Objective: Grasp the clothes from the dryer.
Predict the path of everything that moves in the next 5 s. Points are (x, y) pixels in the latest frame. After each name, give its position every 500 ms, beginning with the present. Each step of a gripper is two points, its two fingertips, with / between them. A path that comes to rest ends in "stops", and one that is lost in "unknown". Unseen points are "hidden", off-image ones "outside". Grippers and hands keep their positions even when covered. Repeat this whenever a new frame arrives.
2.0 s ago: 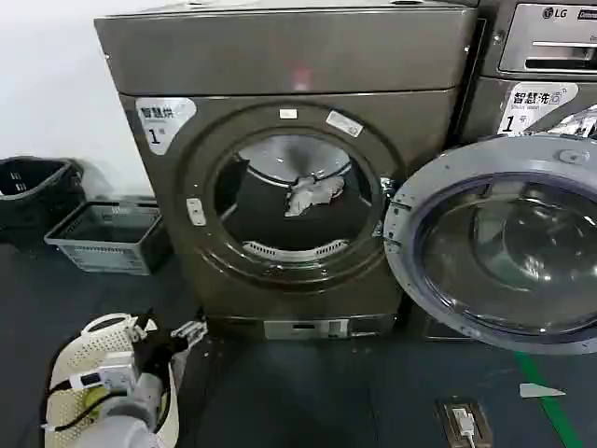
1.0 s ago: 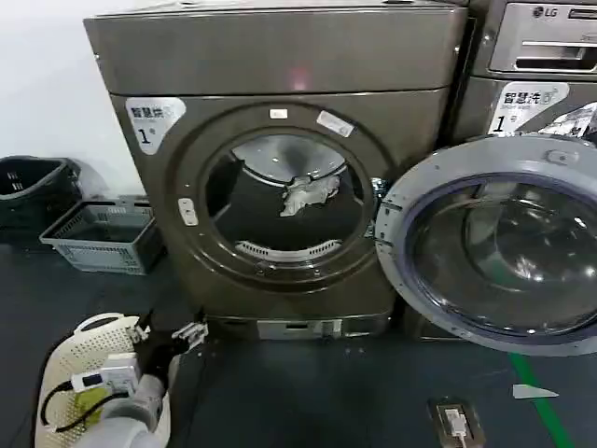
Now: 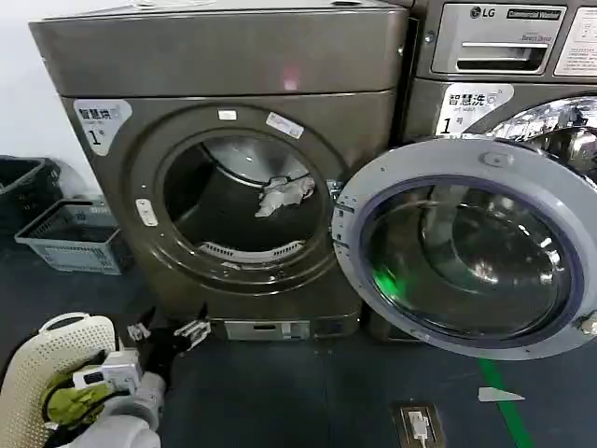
light grey cloth: (284, 195) (280, 195) (279, 197) (279, 203) (279, 208) (278, 214) (278, 221) (276, 228) (273, 236) (271, 243) hidden
robot's left gripper: (160, 304)/(200, 301) (162, 305)/(202, 302) (165, 304)/(204, 301) (166, 304)/(205, 301) (166, 306)/(205, 303) (167, 305)/(206, 302) (168, 307)/(207, 304) (169, 307)/(208, 305) stops

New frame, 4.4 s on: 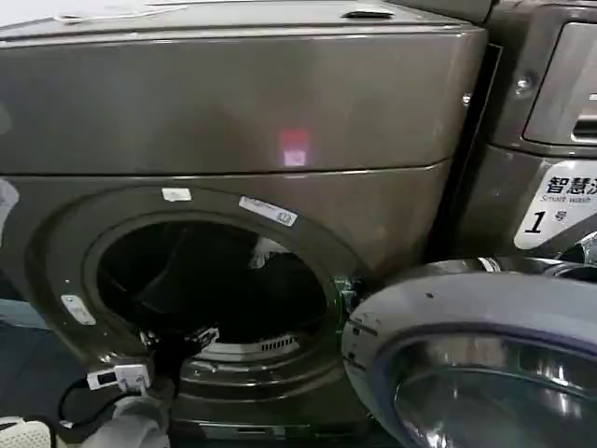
robot's left gripper: (172, 310)/(210, 308) (172, 310)/(211, 307) (174, 310)/(212, 308) (174, 310)/(212, 308) (179, 308)/(216, 306) (190, 292)/(225, 290) (203, 260)/(234, 258) (212, 226)/(240, 225) (219, 211)/(246, 212) (235, 193)/(258, 206) (261, 204)/(268, 229)

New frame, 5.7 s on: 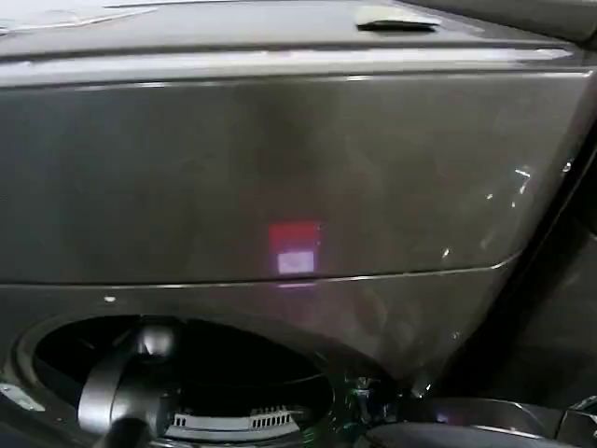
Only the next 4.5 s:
robot's left gripper: (260, 234)/(258, 260) (256, 241)/(258, 266) (255, 251)/(258, 276) (260, 270)/(264, 294) (258, 293)/(258, 293) (256, 291)/(256, 291) (272, 248)/(272, 248) (254, 199)/(254, 199) (234, 193)/(234, 193) (230, 189)/(230, 189)

